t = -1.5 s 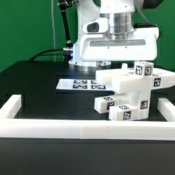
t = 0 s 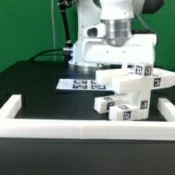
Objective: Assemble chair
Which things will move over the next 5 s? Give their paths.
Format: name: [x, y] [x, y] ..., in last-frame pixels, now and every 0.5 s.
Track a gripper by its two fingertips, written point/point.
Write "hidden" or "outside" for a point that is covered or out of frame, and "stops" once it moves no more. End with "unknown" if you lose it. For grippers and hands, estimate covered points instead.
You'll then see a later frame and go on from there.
white chair assembly: [134, 90] [140, 88] [147, 87] [149, 86] [149, 86] [149, 86] [147, 87] [144, 87] [140, 89] [138, 91] [137, 91]
gripper: [106, 78]/[128, 79] [114, 82]/[136, 84] [114, 82]/[136, 84] [115, 70]/[137, 70] [118, 52]/[142, 51] [117, 54]/[141, 53] [109, 62]/[133, 61] [100, 66]/[126, 65] [98, 68]/[124, 67] [90, 73]/[117, 72] [84, 66]/[110, 65]

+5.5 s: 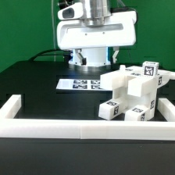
white chair assembly: [136, 91] [136, 91] [136, 91] [136, 91] [135, 91] [134, 91] [133, 91] [133, 91] [135, 91] [141, 89] [148, 87]
gripper: [86, 65]/[110, 63] [87, 71]/[111, 70] [97, 76]/[119, 77] [102, 77]/[125, 77] [106, 77]/[128, 77] [111, 78]/[135, 77] [111, 78]/[135, 77] [109, 80]/[131, 81] [108, 81]/[131, 82] [110, 83]/[132, 84] [110, 82]/[133, 83]

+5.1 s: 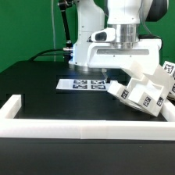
white chair assembly: [149, 87] [149, 87] [149, 87] [149, 87] [149, 87] [145, 87] [140, 88] [137, 89] [134, 90] [132, 91] [132, 91]
gripper: [110, 83]/[133, 83] [112, 75]/[134, 75] [113, 58]/[137, 57] [116, 57]/[140, 55] [111, 61]/[138, 60] [108, 64]/[135, 63] [96, 71]/[123, 70] [88, 73]/[116, 72] [89, 63]/[116, 62] [98, 55]/[123, 54] [102, 58]/[127, 57]

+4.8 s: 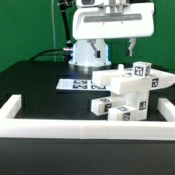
gripper: [100, 57]/[125, 56] [112, 64]/[135, 63] [116, 68]/[139, 68] [110, 70]/[133, 70] [107, 78]/[129, 78] [108, 78]/[130, 78] [106, 81]/[127, 80] [108, 82]/[128, 81] [108, 84]/[128, 83] [112, 85]/[131, 83] [112, 88]/[131, 87]

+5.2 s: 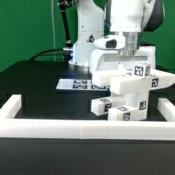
gripper: [112, 90]/[132, 89] [112, 92]/[131, 91] [119, 92]/[121, 92] [112, 90]/[112, 90] [107, 89]/[119, 88] [106, 88]/[126, 87] [111, 89]/[131, 88] [113, 91]/[134, 90] [111, 94]/[132, 93] [118, 94]/[127, 93] [111, 94]/[120, 93]

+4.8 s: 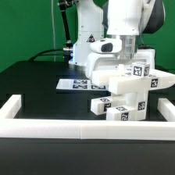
white cube nut with tags: hidden [97, 92] [99, 90] [102, 73] [104, 68] [107, 60] [112, 54] [115, 52] [117, 54] [119, 58] [120, 57]
gripper: [115, 94]/[124, 93] [96, 93]/[105, 93] [92, 93]/[101, 93] [95, 72]/[105, 72] [97, 68]/[107, 67] [101, 59]/[111, 58] [104, 55]/[114, 54] [105, 54]/[116, 53] [110, 57]/[121, 56] [110, 59]/[121, 58] [110, 60]/[121, 59]

